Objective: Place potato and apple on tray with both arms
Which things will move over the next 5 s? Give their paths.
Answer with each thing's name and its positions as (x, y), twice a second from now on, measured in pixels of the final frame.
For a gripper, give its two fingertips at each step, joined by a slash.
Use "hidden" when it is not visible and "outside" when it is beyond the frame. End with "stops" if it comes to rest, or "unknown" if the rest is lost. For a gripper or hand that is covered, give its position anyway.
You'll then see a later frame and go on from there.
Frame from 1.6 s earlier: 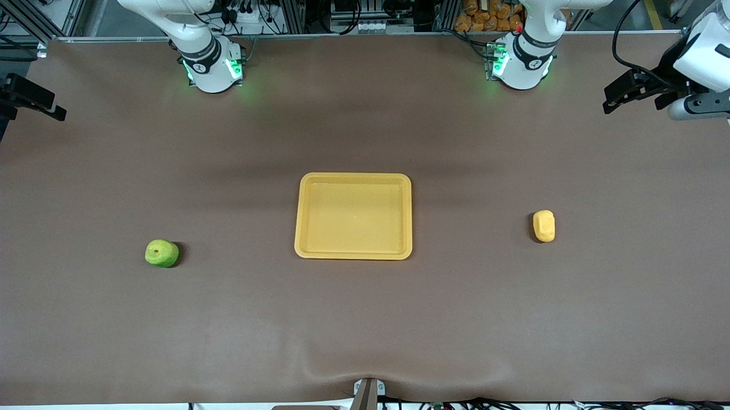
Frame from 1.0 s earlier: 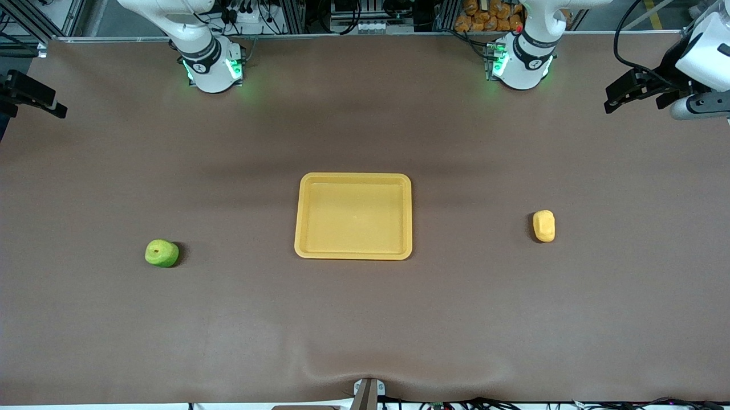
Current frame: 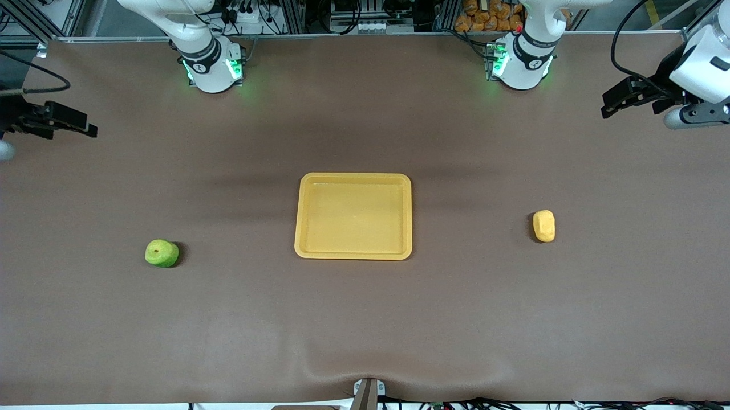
yellow potato: (544, 226) (544, 226) (544, 226) (544, 226) (544, 226) (544, 226) (544, 226) (544, 226) (544, 226) (549, 231) (553, 237)
robot's left gripper: (608, 119)/(657, 114) (597, 150)/(642, 145) (584, 174)/(626, 170) (565, 204)/(603, 200) (553, 218)/(588, 215) (558, 226)/(590, 223) (543, 230)/(574, 228) (537, 228)/(565, 227) (536, 229)/(560, 228) (539, 230)/(555, 230) (544, 238)/(561, 239)
robot's right gripper: (55, 135)/(96, 133) (86, 154)/(123, 155) (76, 187)/(112, 188) (43, 223)/(84, 221) (51, 239)/(93, 237) (78, 251)/(115, 248) (102, 254)/(136, 254) (124, 252)/(156, 254) (135, 250)/(166, 252) (140, 250)/(170, 252) (147, 253)/(176, 255)

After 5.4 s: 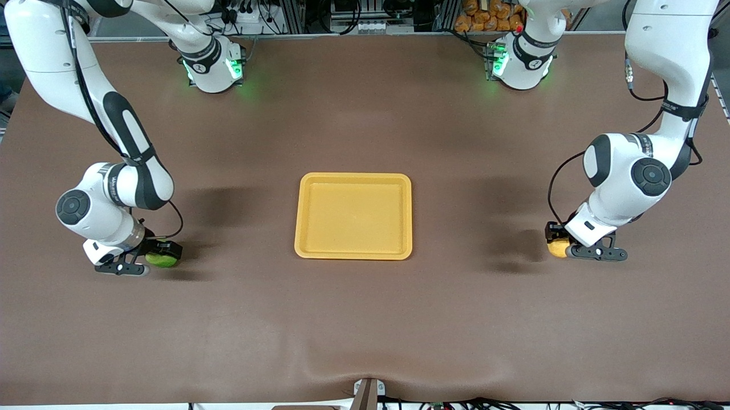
green apple: (162, 254) (164, 256) (164, 252) (169, 240) (192, 237) (232, 231) (270, 226) (289, 223) (308, 219) (315, 218) (318, 218)
yellow potato: (559, 241) (550, 241) (523, 234) (485, 219) (444, 206) hidden hidden hidden hidden hidden hidden
robot's left gripper: (552, 244)/(570, 245) (548, 243)/(567, 246) (518, 237)/(536, 239) (477, 221)/(496, 222) (427, 207)/(445, 205) (401, 209)/(418, 206) (389, 210)/(405, 208) (387, 213)/(403, 212) (385, 216)/(401, 215) (383, 217)/(402, 217) (383, 230)/(414, 228)
robot's right gripper: (150, 254)/(178, 256) (152, 255)/(177, 257) (152, 255)/(178, 255) (155, 243)/(183, 235) (178, 252)/(198, 228) (216, 257)/(226, 228) (267, 240)/(271, 211) (288, 235)/(289, 208) (308, 231)/(309, 206) (315, 232)/(314, 207) (320, 232)/(319, 208)

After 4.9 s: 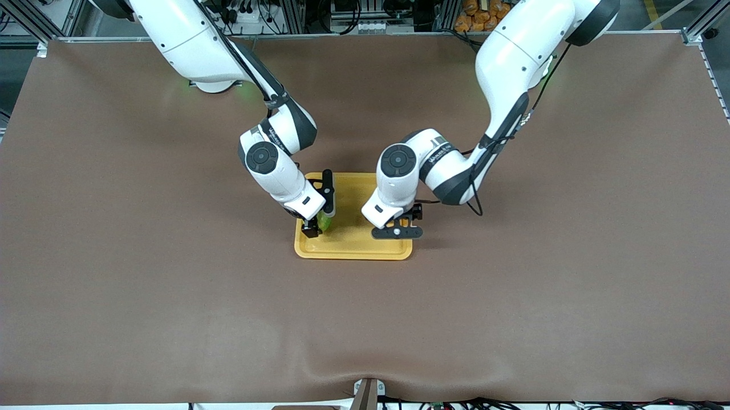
robot's left gripper: (378, 223)/(409, 222) (405, 240)/(439, 236) (455, 242)/(492, 242) (511, 234)/(552, 237) (556, 215)/(601, 213) (581, 187)/(630, 182) (616, 165)/(665, 161) (618, 142)/(667, 137) (620, 130)/(669, 125) (619, 125)/(668, 120) (626, 121)/(677, 117)
robot's right gripper: (319, 232)/(319, 208) (319, 232)/(319, 207) (318, 233)/(318, 206) (306, 231)/(306, 202) (282, 232)/(284, 201) (238, 239)/(248, 207) (156, 243)/(182, 213) (86, 216)/(122, 190) (66, 195)/(107, 176) (31, 167)/(78, 157) (37, 147)/(80, 144)

